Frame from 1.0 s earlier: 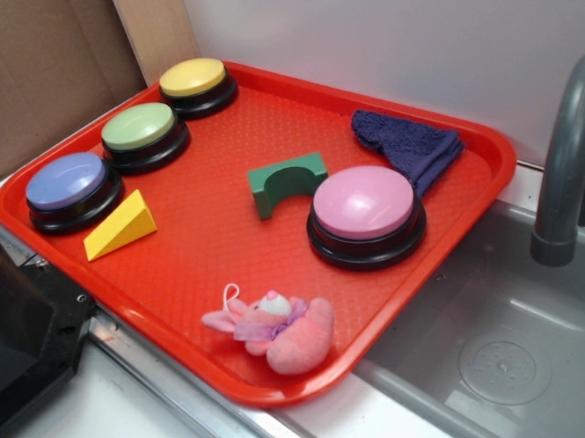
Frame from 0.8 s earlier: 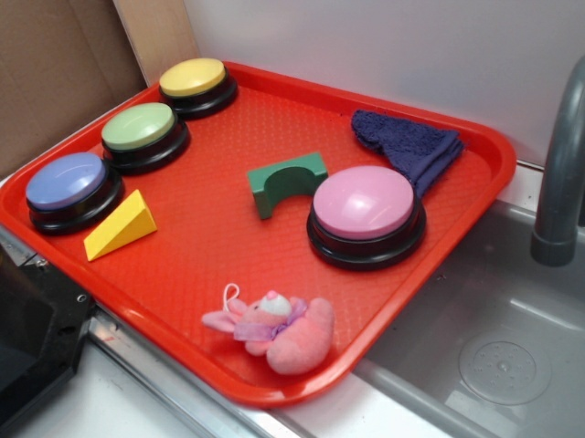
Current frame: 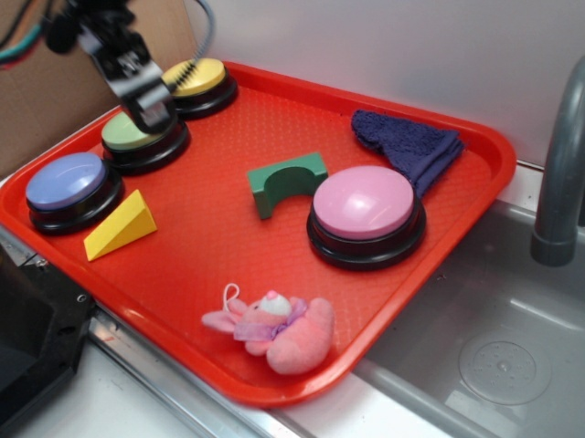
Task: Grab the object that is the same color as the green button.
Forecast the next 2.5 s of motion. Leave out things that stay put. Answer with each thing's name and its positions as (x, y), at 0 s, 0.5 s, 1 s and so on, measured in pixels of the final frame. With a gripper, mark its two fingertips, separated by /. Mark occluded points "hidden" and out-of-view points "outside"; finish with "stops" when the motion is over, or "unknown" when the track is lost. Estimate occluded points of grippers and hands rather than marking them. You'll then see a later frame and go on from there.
green arch block: (287, 183) (287, 183) (287, 183) (257, 140) (226, 97) (196, 54)
robot's right gripper: (137, 88)/(166, 118) (229, 148)/(252, 187) (260, 189)/(277, 228) (269, 188)/(289, 226) (250, 181)/(271, 208) (169, 90)/(209, 101)

